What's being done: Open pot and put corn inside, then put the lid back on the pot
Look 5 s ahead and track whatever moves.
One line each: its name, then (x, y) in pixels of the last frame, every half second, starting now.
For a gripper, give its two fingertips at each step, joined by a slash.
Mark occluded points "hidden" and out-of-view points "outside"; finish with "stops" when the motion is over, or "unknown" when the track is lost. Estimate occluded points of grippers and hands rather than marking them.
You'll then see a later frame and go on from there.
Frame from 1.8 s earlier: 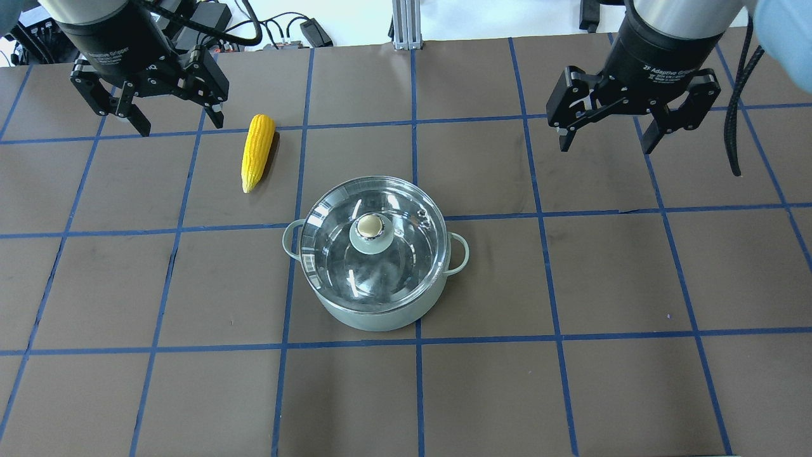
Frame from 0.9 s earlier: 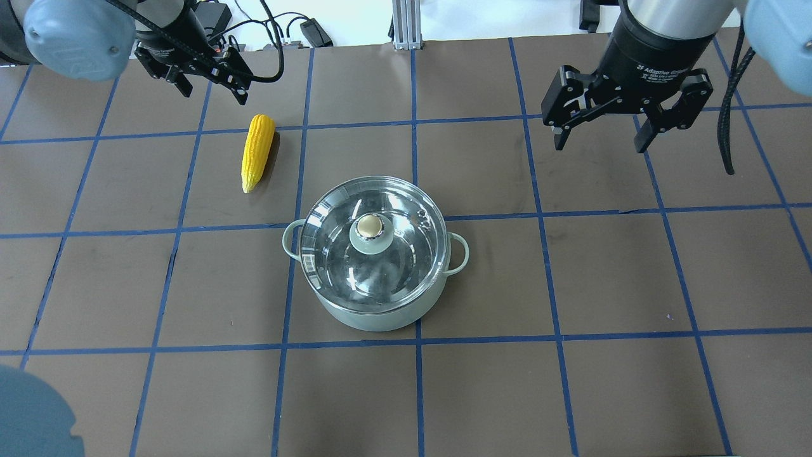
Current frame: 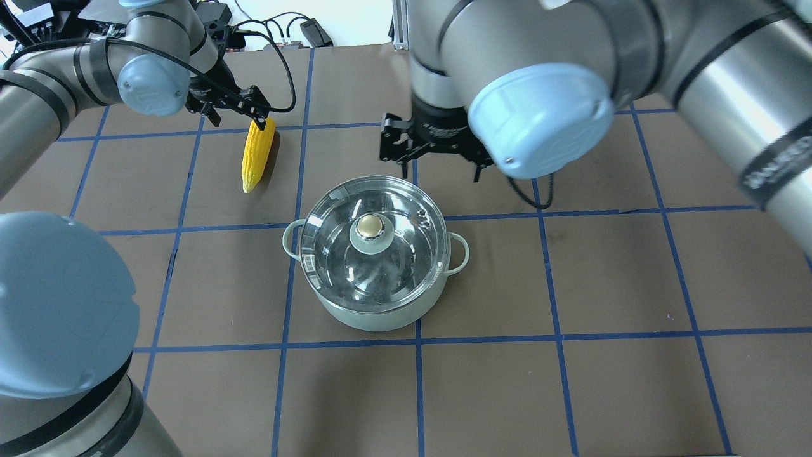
yellow corn cob: (258, 152) (258, 152) (258, 152) (252, 148) (242, 142) (220, 131) (205, 123) (233, 141) (295, 173) (338, 209) (360, 239)
glass pot lid with knob: (373, 244) (373, 244) (373, 244) (373, 244) (373, 243) (372, 239) (384, 223) (491, 175) (571, 168) (577, 170) (579, 171)
robot's left gripper: (220, 123)/(262, 126) (234, 134)/(273, 137) (241, 145)/(278, 147) (251, 151)/(274, 153) (242, 141)/(260, 142) (222, 124)/(237, 125) (209, 121)/(225, 122) (235, 139)/(253, 138) (292, 171)/(310, 168) (345, 197)/(364, 195) (357, 231)/(374, 230)
robot's right gripper: (411, 173)/(476, 177) (351, 199)/(410, 204) (338, 214)/(394, 220) (341, 225)/(394, 229) (350, 232)/(387, 235) (353, 230)/(383, 232) (361, 207)/(392, 210) (469, 160)/(505, 160) (553, 151)/(592, 149) (559, 154)/(598, 152) (560, 156)/(599, 153)

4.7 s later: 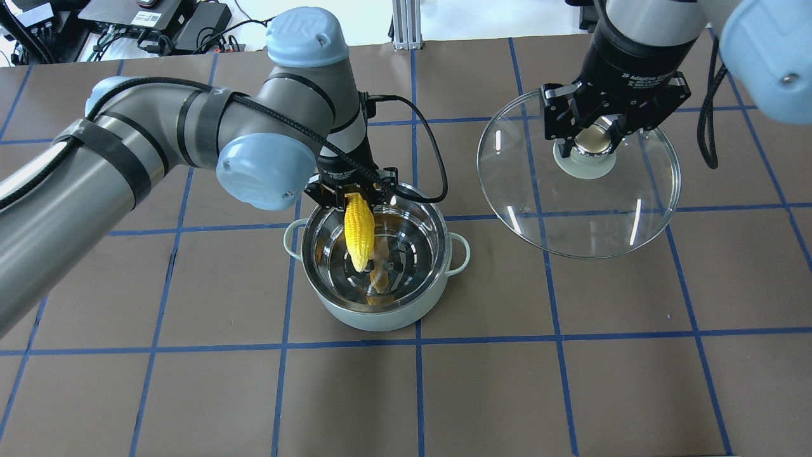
yellow corn cob: (359, 226) (362, 251) stops
glass pot lid with knob: (579, 171) (580, 171) (580, 171) (579, 173) (571, 176) (502, 193) (407, 215) (379, 228) (376, 237) stops
robot's left gripper: (353, 214)/(371, 213) (357, 239)/(374, 238) (355, 240)/(377, 238) (333, 236)/(385, 231) (292, 184)/(348, 181) (205, 127)/(264, 127) (185, 115)/(246, 116) (184, 114)/(246, 116) (177, 114)/(241, 115) stops
robot's right gripper: (559, 156)/(599, 153) (560, 156)/(600, 153) (560, 156)/(600, 153) (560, 157)/(599, 154) (558, 158)/(597, 155) (479, 178)/(516, 176) (383, 198)/(416, 199) (357, 209)/(388, 211) (355, 222)/(385, 223) stops

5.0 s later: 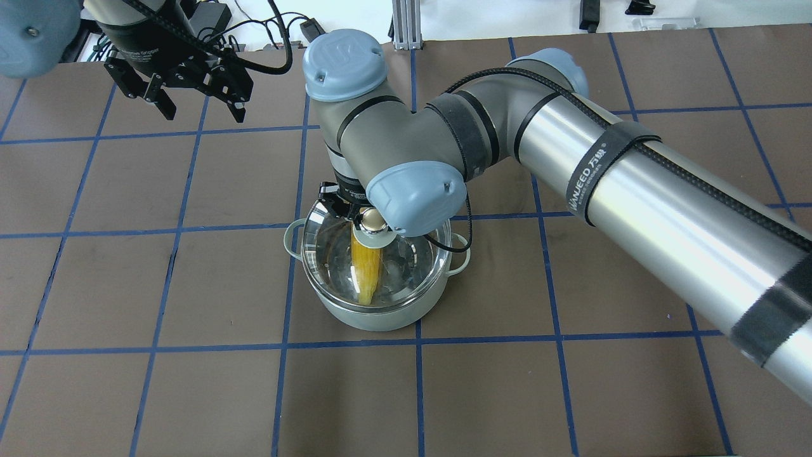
robot's right gripper: (355, 226)/(385, 228) (352, 228)/(381, 230) (347, 233)/(377, 235) (352, 231)/(382, 232) (352, 233)/(382, 234) (353, 227)/(383, 228) (354, 226)/(384, 227) (350, 225)/(389, 226) (361, 196)/(418, 201) (483, 147)/(550, 153) (570, 145)/(645, 152)

